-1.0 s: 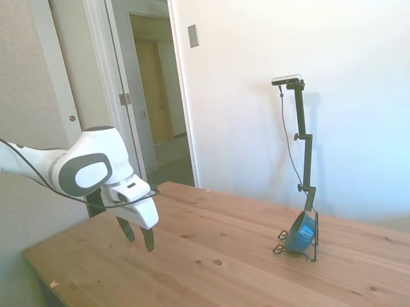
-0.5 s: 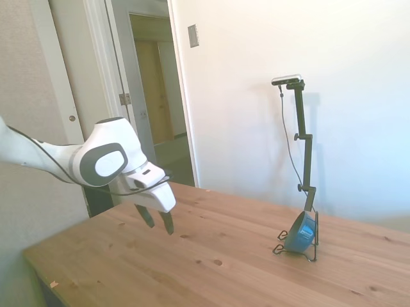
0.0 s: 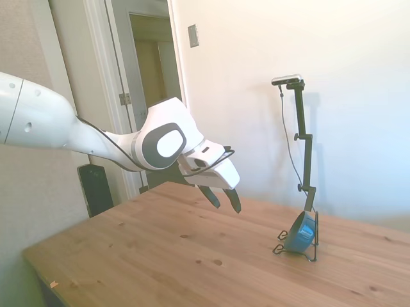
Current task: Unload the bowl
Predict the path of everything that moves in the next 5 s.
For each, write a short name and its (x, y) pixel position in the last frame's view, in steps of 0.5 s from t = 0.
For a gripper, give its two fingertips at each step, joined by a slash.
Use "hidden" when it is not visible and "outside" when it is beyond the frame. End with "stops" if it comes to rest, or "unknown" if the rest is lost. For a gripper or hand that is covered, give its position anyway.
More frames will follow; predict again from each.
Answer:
blue bowl: (300, 233) (300, 233) (300, 233) (300, 233) (300, 233) (300, 233) (300, 233) (300, 233) (300, 233) (300, 230) (292, 219)
gripper: (232, 212)/(213, 208) (251, 211)/(233, 209) (292, 208)/(272, 208) (307, 214)/(288, 214) (312, 217)/(293, 217) (310, 217)/(292, 217) (313, 221)/(295, 221) (313, 220)/(297, 221) (311, 223)/(302, 223) (310, 225)/(309, 225) (302, 207)/(302, 207)

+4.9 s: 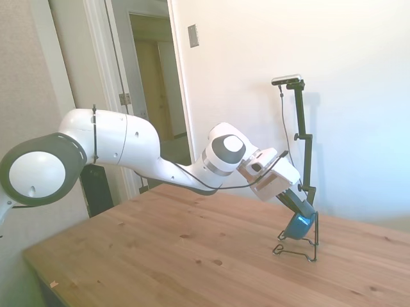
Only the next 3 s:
blue bowl: (300, 221) (259, 211) (226, 215) (213, 235) (216, 240) stops
gripper: (306, 214)/(306, 214) (265, 184)/(265, 184) (227, 221)/(227, 221) (224, 239)/(224, 239) (227, 246)/(226, 246) (233, 242)/(224, 238) (215, 224)/(198, 216)

